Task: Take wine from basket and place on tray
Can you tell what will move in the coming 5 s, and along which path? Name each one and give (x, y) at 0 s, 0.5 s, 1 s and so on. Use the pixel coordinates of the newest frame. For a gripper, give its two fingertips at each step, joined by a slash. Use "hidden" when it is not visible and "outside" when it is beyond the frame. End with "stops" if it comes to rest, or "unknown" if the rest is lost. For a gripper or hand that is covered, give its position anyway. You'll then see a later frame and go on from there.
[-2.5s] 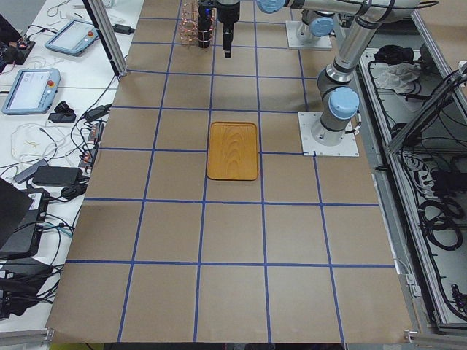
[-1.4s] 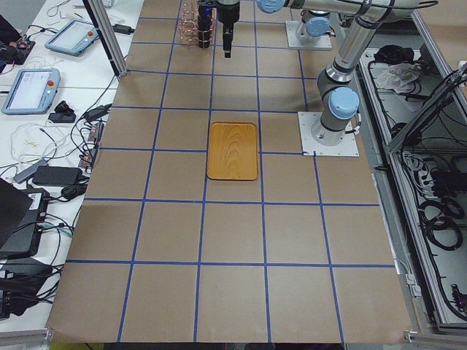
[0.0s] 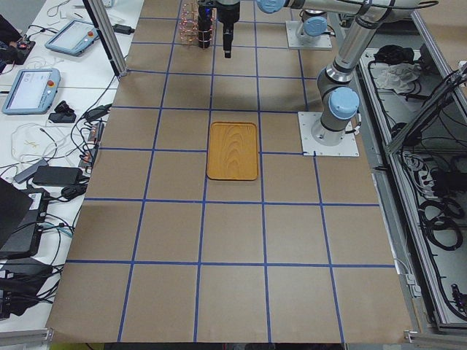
dark wine bottle: (206, 23) (206, 23) (206, 23) (206, 23) hidden hidden hidden (235, 24) (232, 40) (229, 58) (228, 64)
robot's right gripper: outside outside (207, 1)/outside (207, 1)/outside outside outside outside (236, 1)/outside (231, 33)/(232, 29) (230, 48)/(231, 43) (228, 50)/(230, 45)

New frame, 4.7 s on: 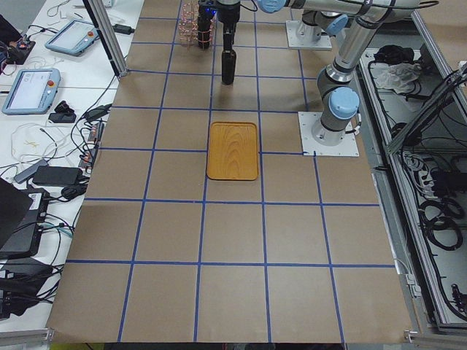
robot's left gripper: (228, 58)/(229, 43) (228, 58)/(229, 43) (228, 58)/(229, 43) (228, 58)/(229, 43) (228, 58)/(229, 43) (221, 49)/(220, 35) (223, 45)/(221, 32) (227, 46)/(226, 34) (228, 48)/(229, 39) (228, 46)/(229, 42) (225, 46)/(225, 42)
robot's right gripper: (229, 50)/(231, 46) (227, 47)/(230, 39) (216, 8)/outside outside outside stops

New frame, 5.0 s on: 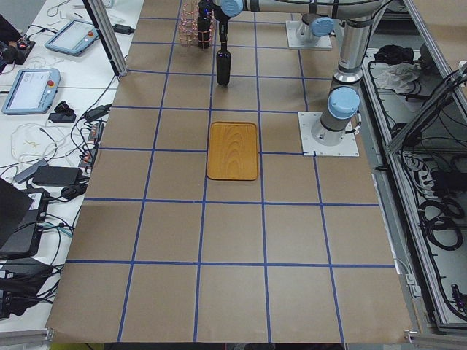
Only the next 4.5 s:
dark wine bottle: (223, 63) (221, 73) (224, 95) (228, 119) (231, 136) stops
robot's left gripper: (225, 46)/(225, 42) (221, 54)/(222, 49) (228, 87)/(228, 81) (235, 117)/(236, 110) (232, 122)/(233, 115) (232, 126)/(233, 108) (230, 106)/(230, 87) (225, 65)/(223, 49) (225, 60)/(223, 44) (225, 60)/(223, 44)

